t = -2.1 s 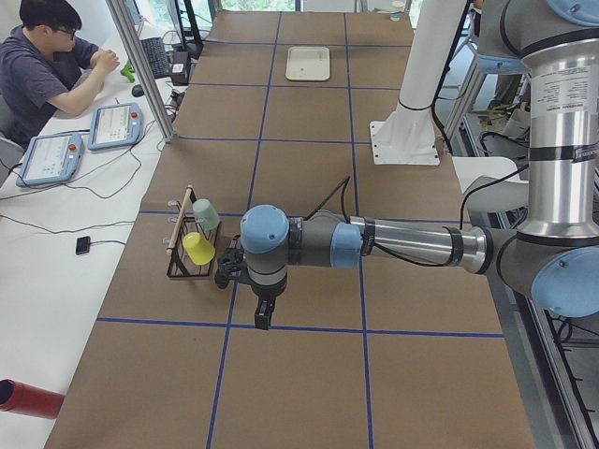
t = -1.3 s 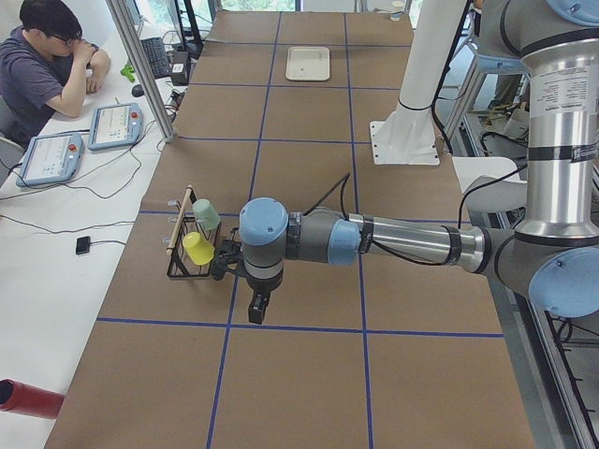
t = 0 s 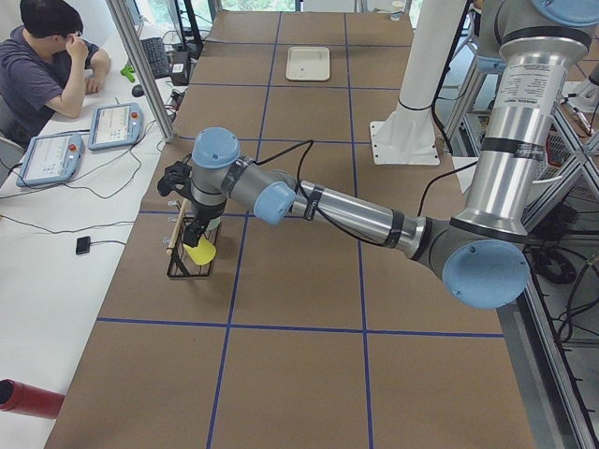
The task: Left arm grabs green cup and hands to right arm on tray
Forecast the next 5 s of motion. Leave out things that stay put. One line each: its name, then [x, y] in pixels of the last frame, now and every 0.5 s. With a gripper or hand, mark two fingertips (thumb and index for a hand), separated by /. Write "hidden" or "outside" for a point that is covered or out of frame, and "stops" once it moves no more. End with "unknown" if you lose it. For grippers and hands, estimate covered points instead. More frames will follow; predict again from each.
hand on the left: [71, 38]/[73, 35] [74, 39]/[78, 36] [76, 40]/[82, 36] [74, 39]/[79, 35] [71, 39]/[76, 33] [68, 38]/[74, 32] [66, 37]/[73, 31] [72, 39]/[79, 34] [78, 42]/[86, 37] [81, 45]/[88, 40] [76, 49]/[82, 43]
robot's left gripper: [194, 242]/[212, 216] [190, 207]/[206, 185] [189, 203]/[203, 185] [199, 213]/[212, 195] [203, 215]/[216, 197] [200, 214]/[213, 197] [200, 217]/[213, 199] [200, 218]/[212, 203] [201, 217]/[211, 203] stops

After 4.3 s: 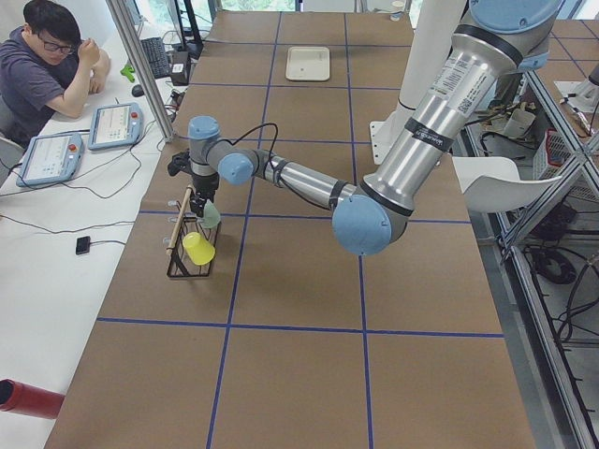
pale green cup: [209, 214] [205, 207] [202, 200] [202, 188] [207, 169] [207, 155] hidden hidden hidden hidden hidden
hand on the left: [82, 44]/[90, 39] [78, 48]/[84, 42] [74, 52]/[78, 44] [69, 52]/[72, 42] [62, 46]/[65, 34] [57, 41]/[62, 26] [52, 40]/[57, 24] [46, 40]/[51, 24] [40, 40]/[45, 24] [39, 41]/[45, 32] [39, 42]/[47, 43]
robot's left gripper: [201, 216]/[210, 203] [199, 215]/[208, 203] [195, 207]/[205, 194] [196, 189]/[206, 177] [202, 172]/[211, 159] [204, 159]/[210, 144] [218, 144]/[222, 127] [242, 122]/[243, 103] [262, 111]/[262, 92] [275, 99]/[274, 80] [297, 88]/[296, 68]
robot's right gripper: [299, 2]/outside [299, 2]/outside [299, 2]/outside [299, 2]/outside [297, 2]/outside [289, 4]/outside [280, 8]/[283, 7] [273, 13]/[278, 15] [267, 20]/[273, 25] [271, 28]/[276, 38] [280, 12]/[282, 30]

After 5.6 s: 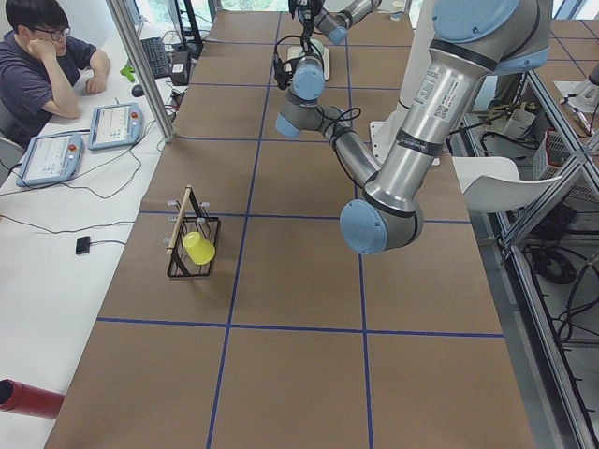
robot's right gripper: [300, 10]/[301, 34] [308, 10]/[309, 35] [310, 12]/[312, 37] [305, 12]/[307, 38] [305, 12]/[307, 38] [307, 14]/[309, 40] [306, 15]/[309, 41] [305, 17]/[308, 41] [305, 20]/[307, 40] [305, 26]/[306, 36] [306, 27]/[307, 35]

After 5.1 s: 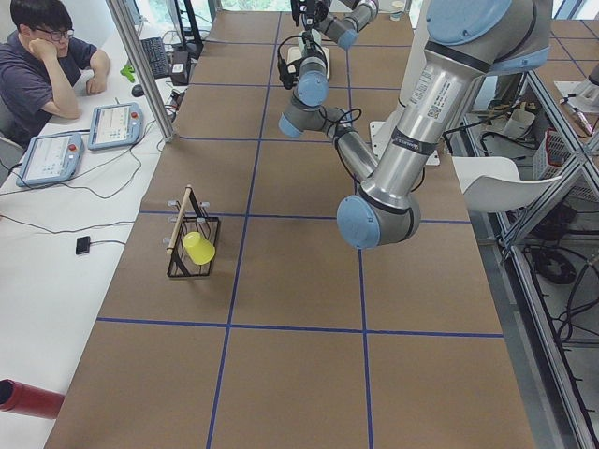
pale green cup: [312, 39] [312, 38] [305, 40] [290, 45] [276, 50] [282, 46] [290, 42] [297, 40] [300, 45] [302, 49] [302, 53]
hand on the left: [36, 44]/[42, 46] [36, 44]/[42, 46] [38, 43]/[45, 45] [44, 42]/[52, 44] [49, 41]/[58, 42] outside outside outside outside outside outside
robot's left gripper: [315, 58]/[310, 37] [313, 63]/[307, 36] [310, 70]/[305, 44] [304, 85]/[299, 58] [293, 111]/[293, 85] [276, 142]/[280, 117] [258, 172]/[266, 149] [251, 221]/[264, 199] [249, 277]/[264, 251] [249, 307]/[266, 276] [249, 308]/[265, 278]
robot's right gripper: [306, 29]/[307, 35] [308, 32]/[308, 33] [297, 31]/[297, 32] [279, 41]/[279, 41] [269, 44]/[269, 44] [273, 45]/[273, 45] [287, 40]/[287, 39] [297, 40]/[297, 40] [300, 44]/[300, 43] [300, 50]/[300, 50] [301, 56]/[301, 56]

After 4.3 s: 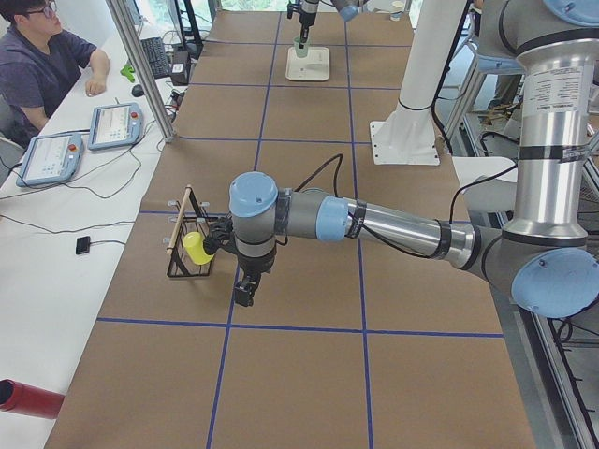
robot's left gripper: [249, 301]/[266, 272] [249, 308]/[266, 278] [248, 308]/[265, 277] [248, 307]/[265, 276] [248, 308]/[265, 277] [259, 317]/[274, 285] [275, 322]/[286, 288] [283, 334]/[288, 297] [284, 340]/[288, 304] [280, 337]/[285, 301] [276, 335]/[282, 299]
robot's right gripper: [300, 47]/[300, 47] [301, 55]/[301, 54] [301, 58]/[301, 54] [298, 47]/[297, 37] [294, 25]/[291, 16] [301, 3]/outside outside stops

